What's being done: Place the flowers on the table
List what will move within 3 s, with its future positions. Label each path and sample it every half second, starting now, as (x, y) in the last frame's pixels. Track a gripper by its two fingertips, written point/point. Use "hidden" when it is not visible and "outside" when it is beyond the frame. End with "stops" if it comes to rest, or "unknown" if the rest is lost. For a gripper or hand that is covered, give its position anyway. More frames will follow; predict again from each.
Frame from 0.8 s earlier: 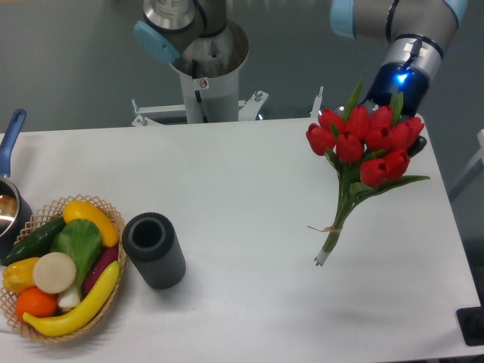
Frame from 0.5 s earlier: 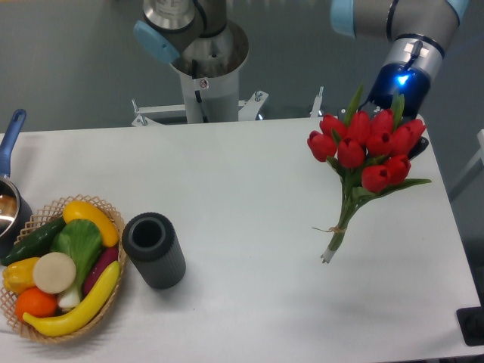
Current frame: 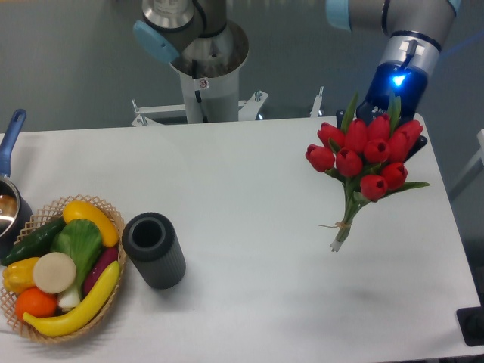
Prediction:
bouquet of red tulips: (364, 163) (358, 168) (335, 196) (311, 224) (292, 248) (285, 257) (281, 263)
gripper: (367, 190)/(345, 181) (365, 190)/(344, 183) (350, 204)/(331, 197) (335, 219)/(318, 211) (308, 246)/(294, 236) (298, 253)/(286, 243) (311, 256)/(279, 231)

